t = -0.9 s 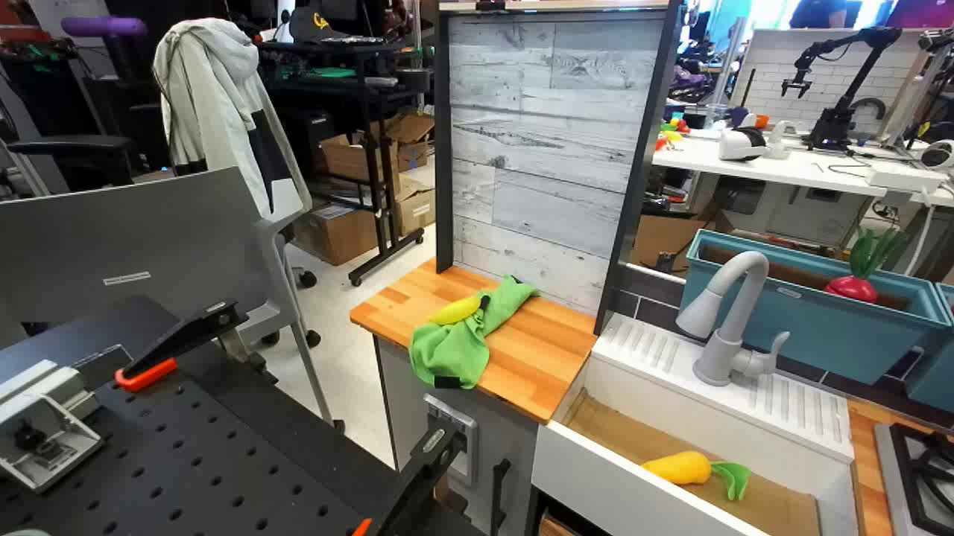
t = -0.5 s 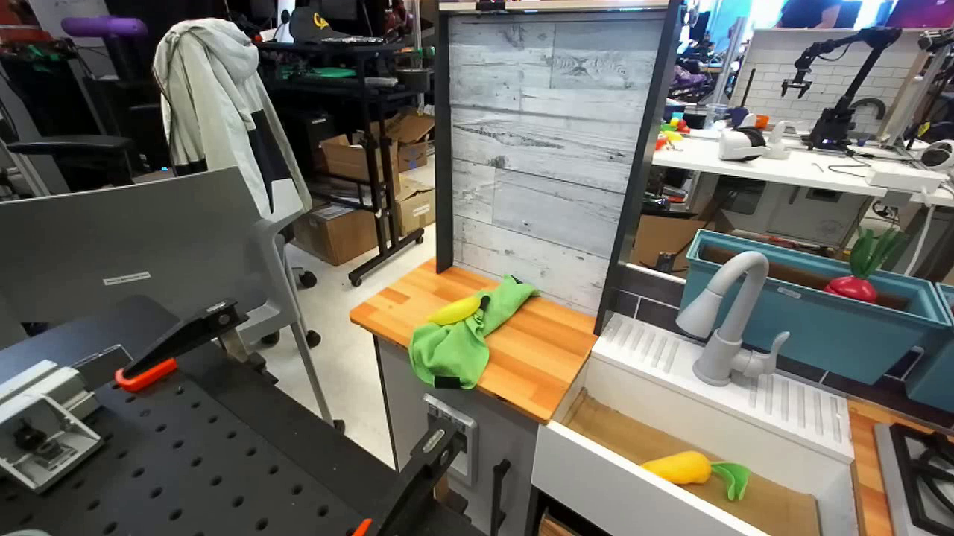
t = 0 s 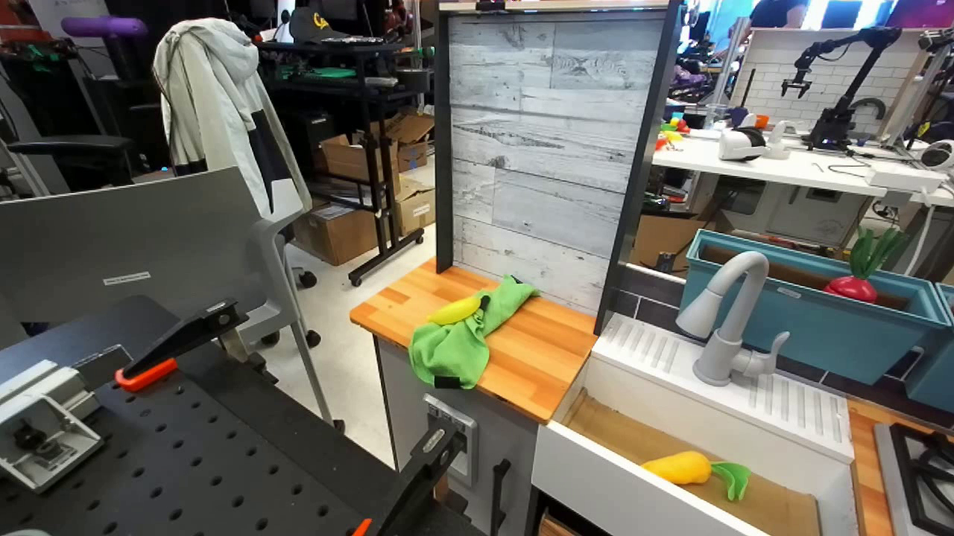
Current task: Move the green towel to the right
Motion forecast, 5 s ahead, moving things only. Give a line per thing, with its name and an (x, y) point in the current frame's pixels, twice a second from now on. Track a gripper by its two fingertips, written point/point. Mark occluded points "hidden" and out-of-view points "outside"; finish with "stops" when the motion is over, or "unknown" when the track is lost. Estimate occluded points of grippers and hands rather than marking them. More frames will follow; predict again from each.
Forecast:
gripper: outside outside (329, 23)/(255, 24) (464, 138)/(407, 120) (518, 207)/(477, 177) (527, 265)/(499, 230) (515, 305)/(499, 267) (495, 325)/(486, 289) (470, 332)/(462, 298) stops

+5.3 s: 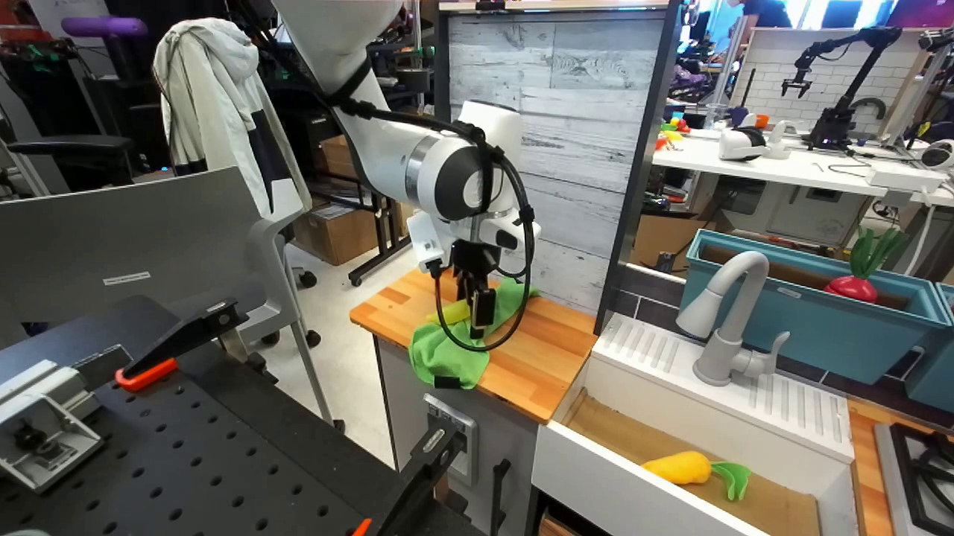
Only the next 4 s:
green towel: (468, 332) (469, 332) (479, 334) (492, 341) (500, 346) (503, 350) (502, 356) (499, 362) (498, 366)
yellow toy banana: (458, 310) (459, 310) (469, 310) (482, 313) (494, 317) (497, 321) (495, 328) (489, 335) (483, 339)
gripper: (476, 336)/(463, 306) (487, 337)/(473, 307) (508, 341)/(494, 309) (528, 352)/(512, 318) (540, 361)/(526, 324) (542, 368)/(530, 329) (538, 374)/(526, 332) (529, 378)/(516, 334) (525, 375)/(511, 332)

